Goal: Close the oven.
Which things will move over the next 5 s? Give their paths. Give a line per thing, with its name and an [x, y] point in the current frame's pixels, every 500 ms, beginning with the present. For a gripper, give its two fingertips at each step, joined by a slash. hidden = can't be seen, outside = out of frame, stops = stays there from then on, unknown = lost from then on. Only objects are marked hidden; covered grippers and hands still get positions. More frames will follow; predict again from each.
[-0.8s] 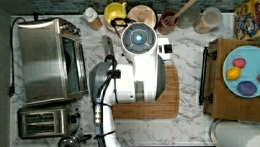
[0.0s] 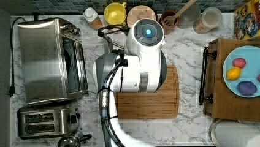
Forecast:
gripper: [133, 60]/[130, 59] [130, 56]/[127, 56] [134, 57]/[131, 57] [127, 56]/[124, 56] [121, 66]/[118, 66] [124, 61]/[121, 61] [118, 59]/[116, 59] [116, 61]/[113, 61] [116, 62]/[113, 62] [115, 62]/[112, 62] [104, 62]/[101, 62]

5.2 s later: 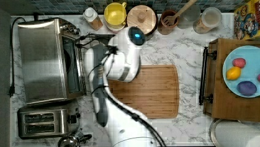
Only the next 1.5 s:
glass toaster oven door: [97, 65] [89, 65] [77, 66] [71, 66]
gripper: [100, 61]/[97, 61] [92, 59]/[89, 59] [76, 58]/[72, 59] [61, 64]/[57, 64]

